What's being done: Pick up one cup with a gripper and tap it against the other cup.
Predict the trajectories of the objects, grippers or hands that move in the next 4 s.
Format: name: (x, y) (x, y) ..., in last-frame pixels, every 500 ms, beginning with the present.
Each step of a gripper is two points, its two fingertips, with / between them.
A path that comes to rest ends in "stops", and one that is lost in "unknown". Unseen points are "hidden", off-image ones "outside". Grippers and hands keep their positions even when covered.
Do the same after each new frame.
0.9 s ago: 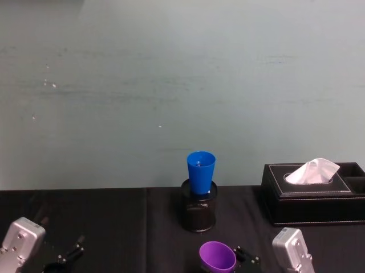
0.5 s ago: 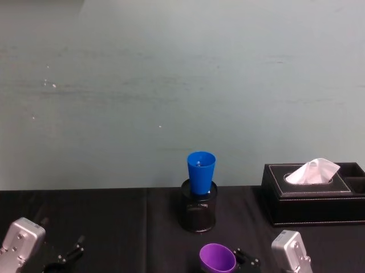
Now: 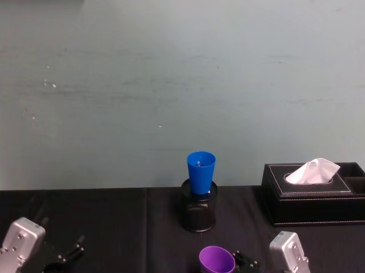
robot's right gripper: (202, 272)/(220, 253) (201, 272)/(221, 252) outside/(224, 250) (200, 258)/(227, 233) (250, 225)/(287, 213) (261, 233)/(298, 224) stops

